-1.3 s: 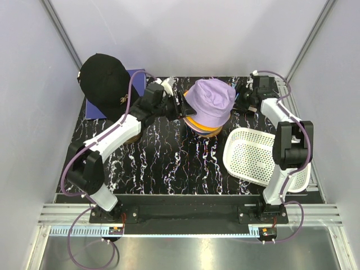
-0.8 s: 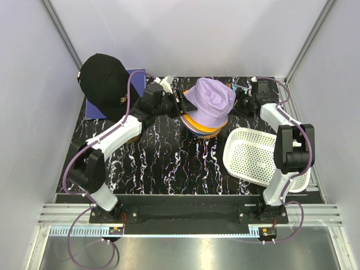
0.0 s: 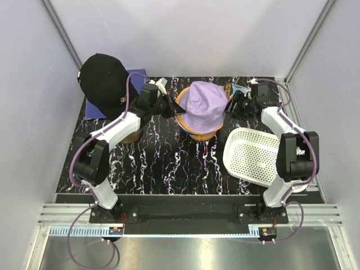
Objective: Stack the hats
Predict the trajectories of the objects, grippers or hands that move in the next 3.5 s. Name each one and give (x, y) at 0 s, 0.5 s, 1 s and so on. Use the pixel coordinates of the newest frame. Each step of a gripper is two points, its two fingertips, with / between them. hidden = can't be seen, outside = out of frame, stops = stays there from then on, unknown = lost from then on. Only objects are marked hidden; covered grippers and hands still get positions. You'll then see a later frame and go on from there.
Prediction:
robot's left gripper: (185, 112)/(185, 112) (181, 110)/(181, 110) (181, 110)/(181, 110) (181, 109)/(181, 109) (182, 109)/(182, 109) (178, 109)/(183, 108) (166, 90)/(183, 91) (151, 85)/(172, 90)
robot's right gripper: (222, 110)/(231, 116) (233, 104)/(240, 109) (226, 99)/(230, 101) (226, 104)/(226, 104) (227, 106)/(227, 106) (226, 108)/(226, 108) (240, 107)/(250, 112) (250, 106)/(261, 111)

